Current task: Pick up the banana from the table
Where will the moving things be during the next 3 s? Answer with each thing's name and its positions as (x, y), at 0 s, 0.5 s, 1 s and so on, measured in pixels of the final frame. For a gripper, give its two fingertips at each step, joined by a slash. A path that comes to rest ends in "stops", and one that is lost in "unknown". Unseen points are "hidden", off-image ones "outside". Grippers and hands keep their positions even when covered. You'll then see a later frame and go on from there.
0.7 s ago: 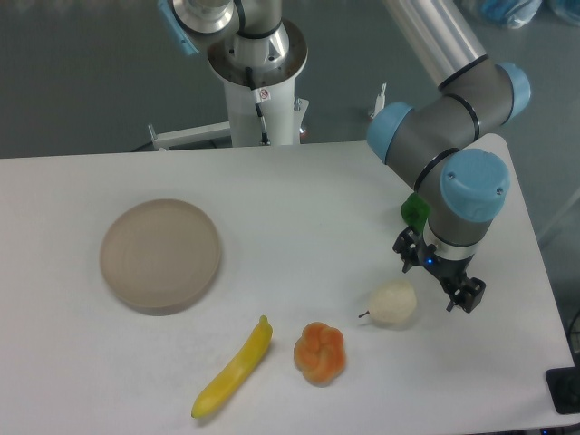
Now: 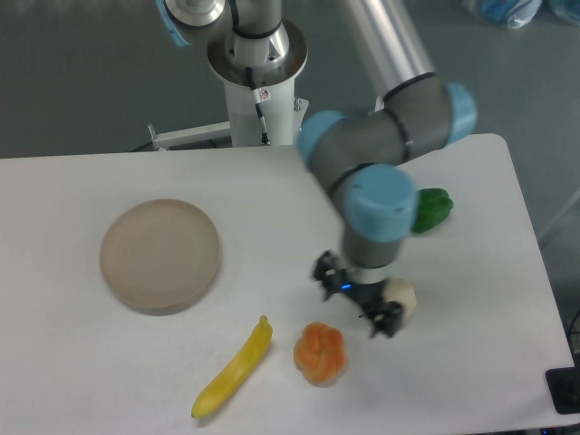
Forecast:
yellow banana: (234, 370) (234, 370) (234, 370) (238, 376) (258, 366) (293, 343) (370, 295)
gripper: (384, 330)/(341, 295) (282, 357)/(235, 332) (268, 376)/(223, 355) (244, 370)/(239, 367) (248, 371)/(248, 371) (291, 342)/(291, 342) (376, 292)/(376, 292)

